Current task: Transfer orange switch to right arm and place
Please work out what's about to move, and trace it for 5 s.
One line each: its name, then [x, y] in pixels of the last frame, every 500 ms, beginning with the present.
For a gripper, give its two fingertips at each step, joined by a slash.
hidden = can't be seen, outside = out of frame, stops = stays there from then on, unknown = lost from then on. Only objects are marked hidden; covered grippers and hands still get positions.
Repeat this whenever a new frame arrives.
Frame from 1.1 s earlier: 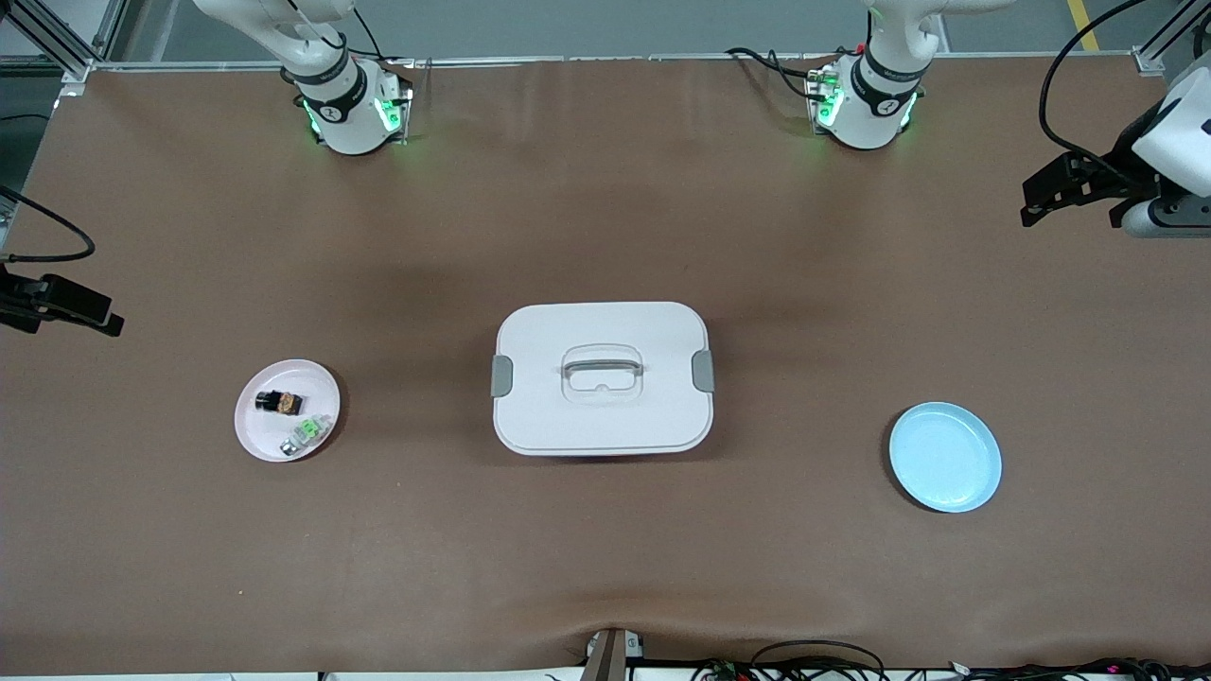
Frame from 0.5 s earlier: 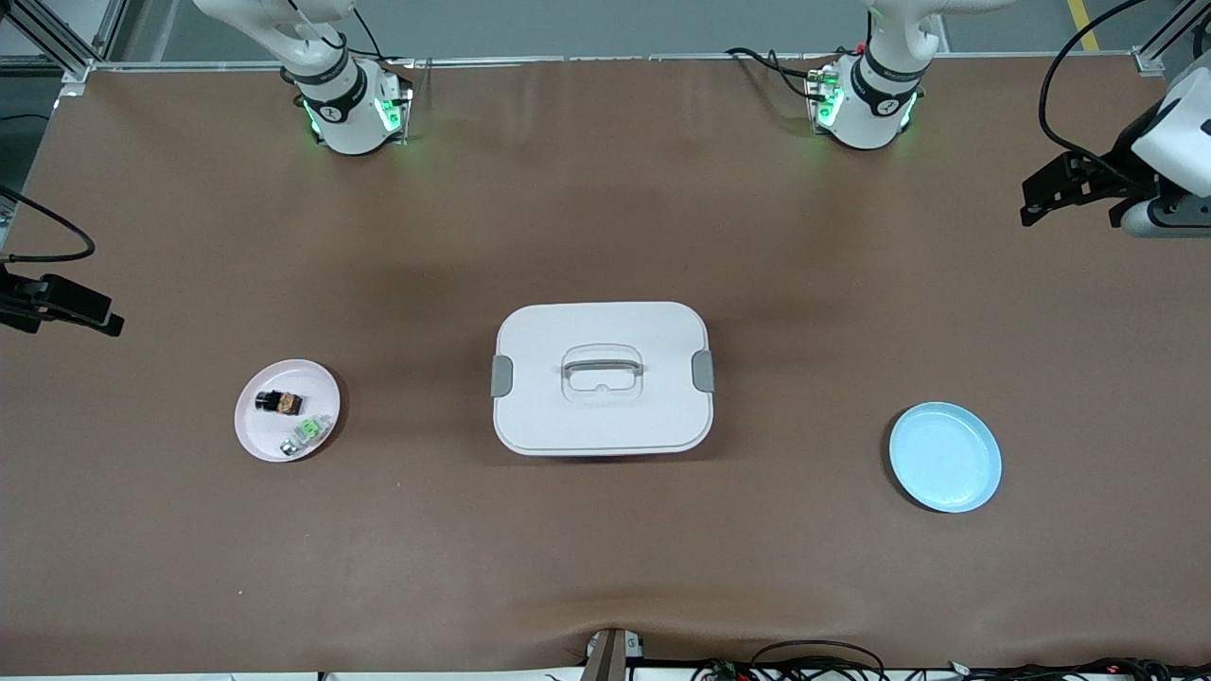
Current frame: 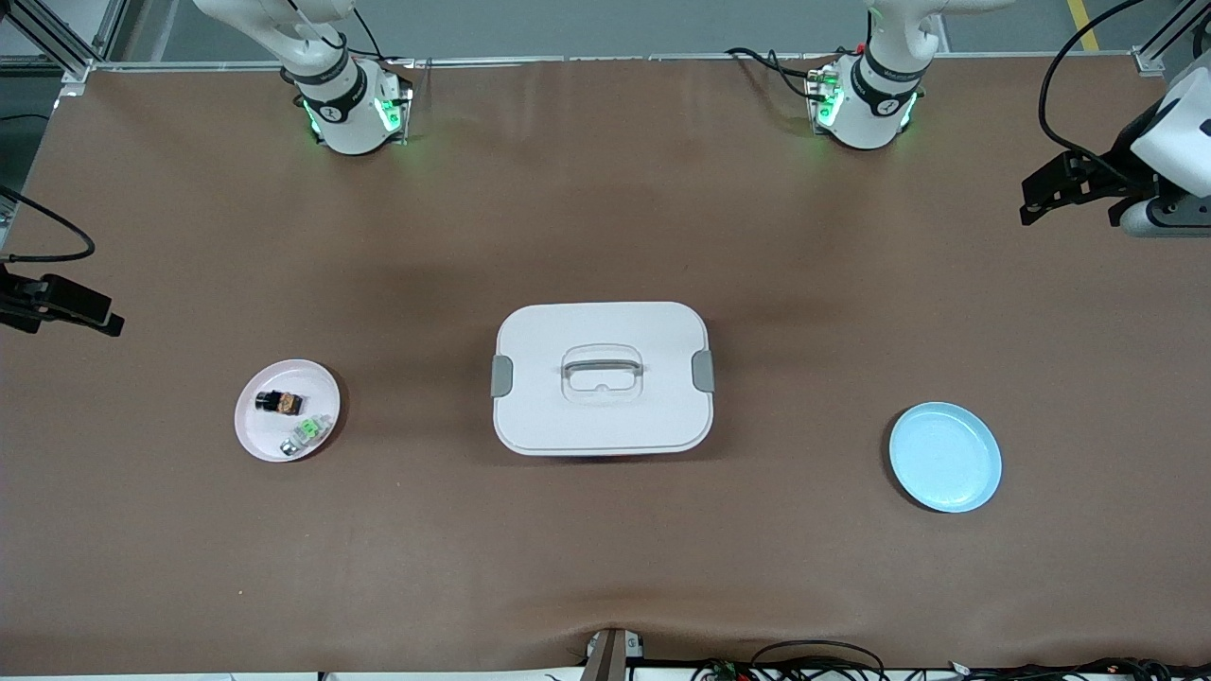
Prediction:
robot's left gripper: [1025, 219]/[1106, 220] [1025, 219]/[1106, 219] [1025, 219]/[1106, 219] [1025, 219]/[1106, 220] [1025, 220]/[1105, 220] [1025, 220]/[1106, 221] [1007, 294]/[1085, 294] [967, 413]/[1036, 411] [971, 421]/[1041, 420] [972, 421]/[1042, 420] [983, 416]/[1055, 414]
robot's right gripper: [41, 325]/[117, 328] [41, 325]/[117, 328] [41, 325]/[117, 328] [41, 325]/[117, 328] [41, 325]/[117, 328] [41, 325]/[117, 328] [41, 325]/[117, 328] [41, 325]/[117, 328] [43, 325]/[118, 328] [48, 325]/[123, 328] [65, 302]/[137, 305]

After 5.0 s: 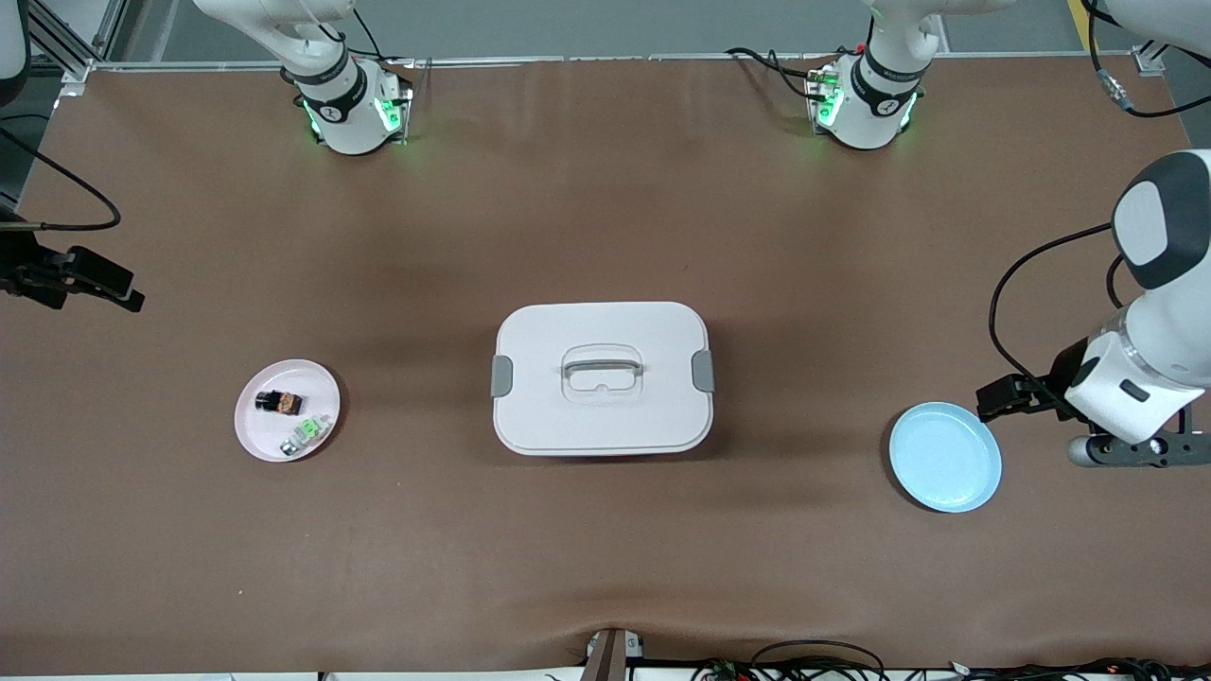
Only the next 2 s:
robot's left gripper: [985, 415]/[1056, 413] [999, 383]/[1073, 381] [1007, 333]/[1083, 331] [1009, 300]/[1086, 298] [1011, 287]/[1089, 285]
robot's right gripper: [65, 302]/[137, 304] [63, 276]/[135, 279] stops

